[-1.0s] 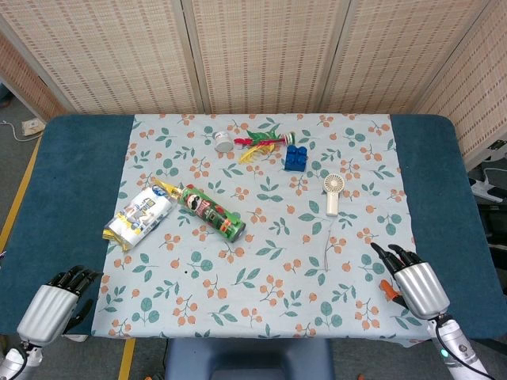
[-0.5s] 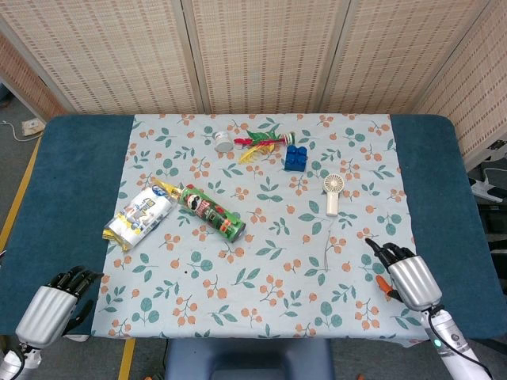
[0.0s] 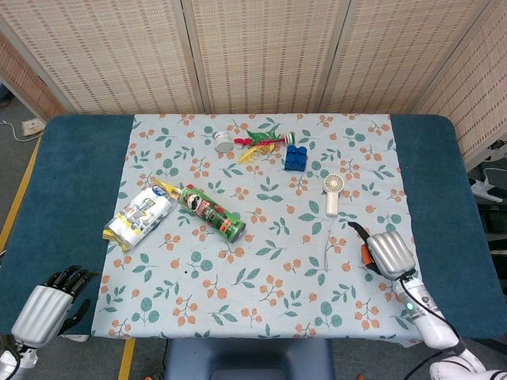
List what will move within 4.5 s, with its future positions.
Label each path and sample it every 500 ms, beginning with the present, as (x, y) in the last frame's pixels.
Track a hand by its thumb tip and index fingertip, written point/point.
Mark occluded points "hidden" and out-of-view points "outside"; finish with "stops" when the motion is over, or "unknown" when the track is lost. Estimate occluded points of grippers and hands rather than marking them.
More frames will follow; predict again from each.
right robot hand: (364, 246)/(349, 223) (349, 224)/(339, 201) (347, 215)/(340, 193) (341, 215)/(335, 195) (339, 214)/(333, 193) (337, 214)/(331, 194) (339, 213)/(333, 192) (341, 213)/(334, 192) (346, 212)/(341, 191) (355, 225)/(343, 200)

